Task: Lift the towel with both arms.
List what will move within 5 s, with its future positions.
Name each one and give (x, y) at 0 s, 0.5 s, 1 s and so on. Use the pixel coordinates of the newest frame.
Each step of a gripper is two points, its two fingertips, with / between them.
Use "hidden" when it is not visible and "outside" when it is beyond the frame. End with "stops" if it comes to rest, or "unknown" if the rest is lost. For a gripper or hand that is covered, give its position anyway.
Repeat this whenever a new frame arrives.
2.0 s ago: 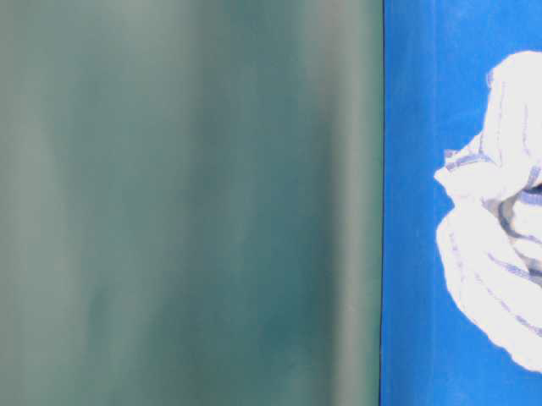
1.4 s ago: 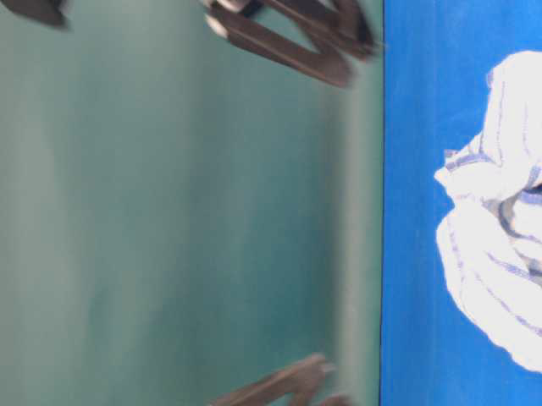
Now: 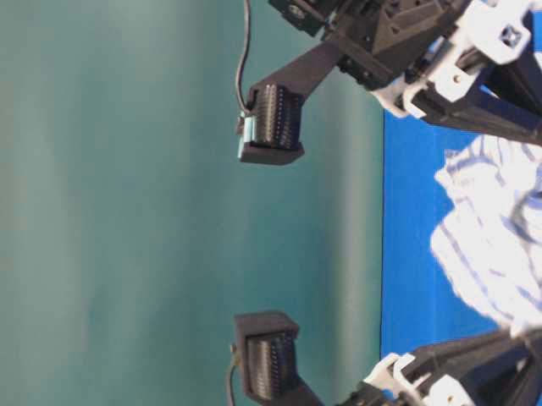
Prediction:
white towel with blue stripes: (501, 215) (373, 241) (141, 263) (126, 266) (433, 204) (501, 195) (503, 200) (503, 200) (504, 200) (506, 211) (358, 207)
left gripper: (535, 330)/(540, 335) (318, 327)/(323, 334) (76, 342)/(81, 348) outside outside outside (321, 298)/(347, 324) (461, 291)/(507, 318) (499, 291)/(540, 308) (538, 299)/(540, 304) (309, 299)/(314, 303)
right gripper: (540, 140)/(540, 134) (350, 134)/(354, 127) (91, 103)/(96, 96) outside outside outside (323, 89)/(338, 65) (500, 101)/(505, 73) (540, 111)/(540, 92) (540, 110)/(540, 103) (306, 122)/(311, 114)

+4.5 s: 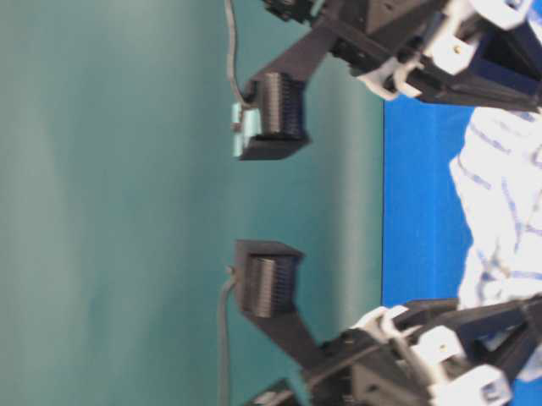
white towel with blue stripes: (506, 211) (356, 207) (149, 222) (86, 217) (89, 226) (239, 241) (505, 247) stops
left gripper: (539, 299)/(540, 304) (305, 299)/(310, 303) (41, 303)/(45, 311) outside outside outside (182, 333)/(177, 372) (365, 331)/(362, 363) (540, 328)/(540, 353) (540, 320)/(540, 348) (540, 332)/(540, 339)
right gripper: (540, 110)/(540, 103) (302, 122)/(307, 114) (61, 117)/(67, 108) outside outside outside (167, 110)/(172, 94) (357, 131)/(360, 112) (540, 152)/(540, 130) (540, 154)/(540, 131) (540, 153)/(540, 146)

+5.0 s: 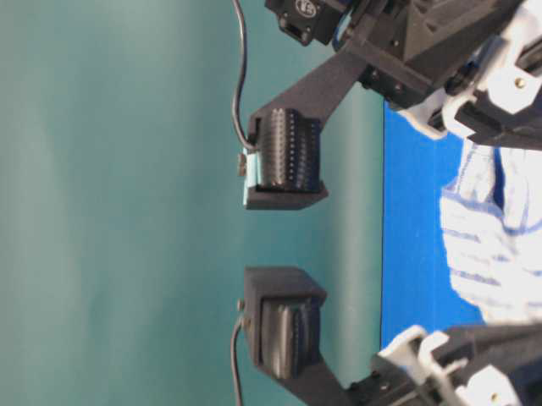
white towel with blue stripes: (504, 245) (412, 272) (228, 298) (136, 307) (135, 305) (293, 295) (505, 286) stops
left gripper: (540, 332)/(540, 338) (349, 347)/(356, 356) (147, 352)/(152, 359) outside outside outside outside (303, 356)/(309, 400) (458, 371)/(465, 403) (496, 375)/(500, 396) (535, 380)/(535, 389)
right gripper: (540, 152)/(540, 145) (371, 160)/(376, 151) (174, 140)/(180, 130) outside outside outside outside (275, 124)/(300, 109) (442, 143)/(485, 130) (488, 156)/(511, 145) (533, 168)/(537, 160)

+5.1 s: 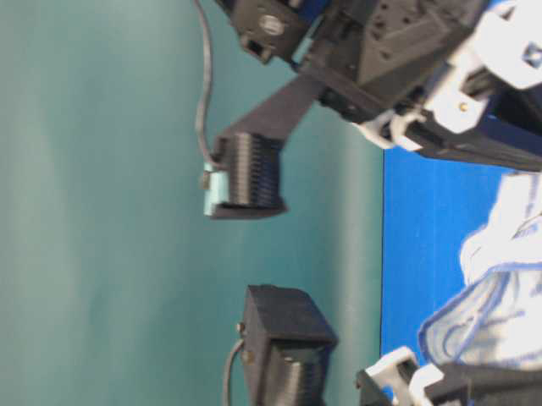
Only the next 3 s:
white towel with blue stripes: (501, 288) (377, 264) (148, 238) (107, 231) (123, 228) (456, 259) (511, 247)
left gripper: (540, 381)/(540, 387) (278, 367)/(282, 378) outside outside outside outside (220, 341)/(226, 379)
right gripper: (540, 171)/(540, 162) (318, 147)/(322, 138) outside outside outside outside (159, 108)/(166, 96)

